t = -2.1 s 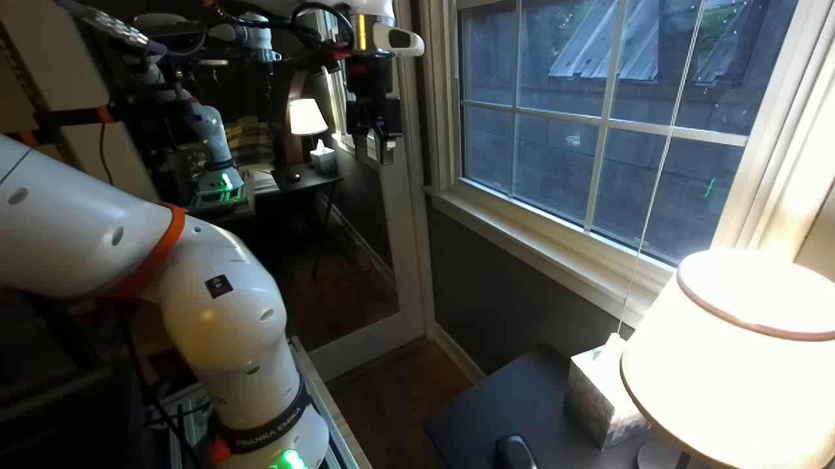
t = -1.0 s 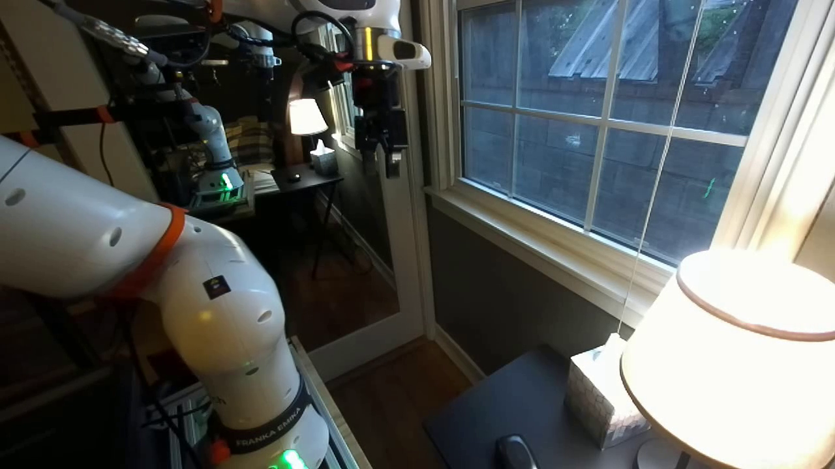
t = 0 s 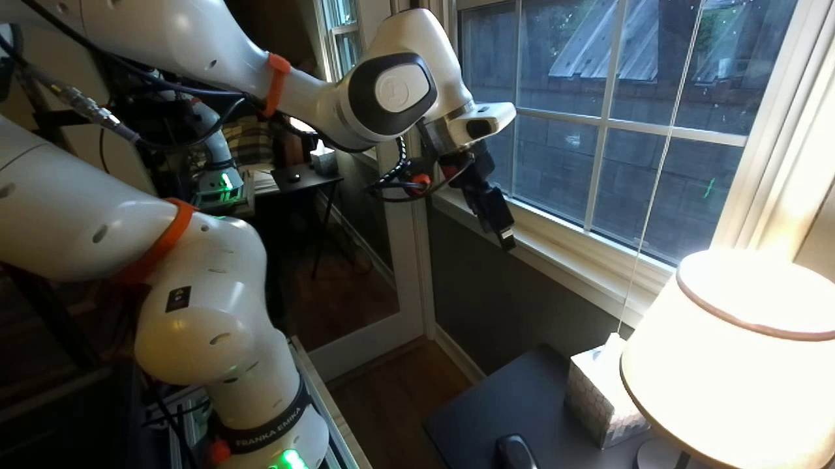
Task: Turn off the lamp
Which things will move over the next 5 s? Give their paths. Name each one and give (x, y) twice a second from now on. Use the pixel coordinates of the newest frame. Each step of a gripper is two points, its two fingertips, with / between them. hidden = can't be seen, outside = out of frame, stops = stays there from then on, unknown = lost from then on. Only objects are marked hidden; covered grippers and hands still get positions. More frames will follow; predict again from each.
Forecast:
gripper: (511, 247)/(491, 231) (513, 249)/(493, 232) (514, 269)/(496, 250) (526, 328)/(510, 301) (554, 383)/(534, 347) (588, 420)/(560, 379) (603, 432)/(570, 389) (609, 433)/(575, 390) outside/(588, 425) outside/(607, 450) outside/(629, 458)

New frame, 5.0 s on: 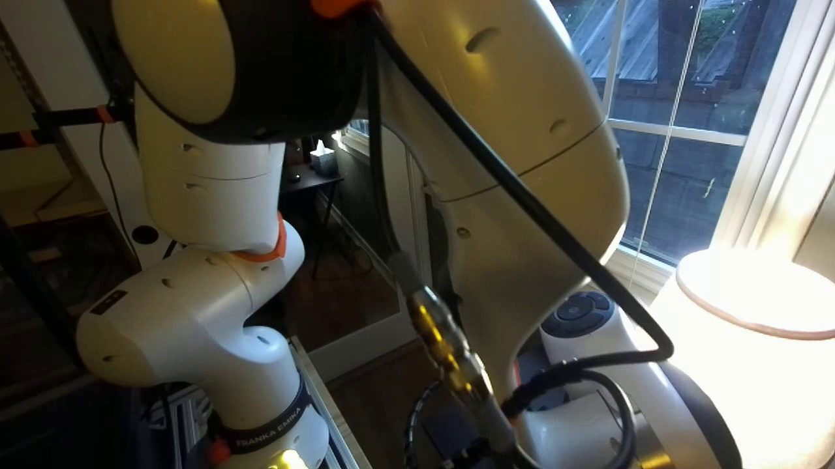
gripper: outside/(629, 458) outside/(636, 458) outside outside outside outside outside outside outside outside outside

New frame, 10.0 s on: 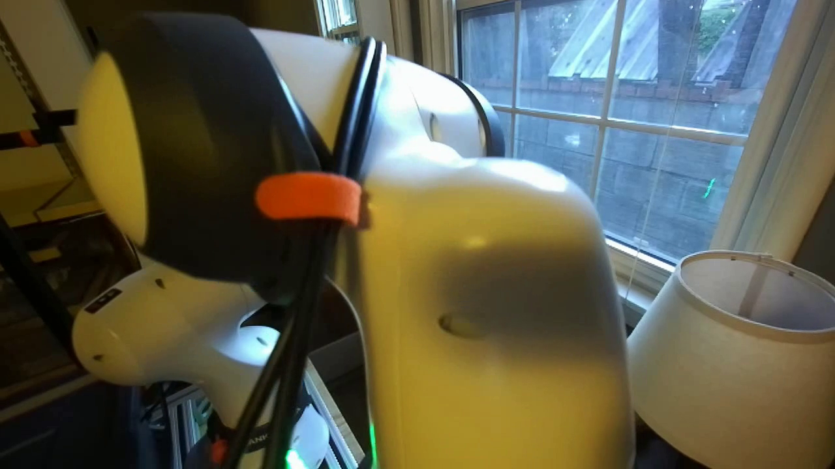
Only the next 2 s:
gripper: outside outside outside/(522, 418) (539, 375)/(513, 330) (517, 320)/(492, 284)

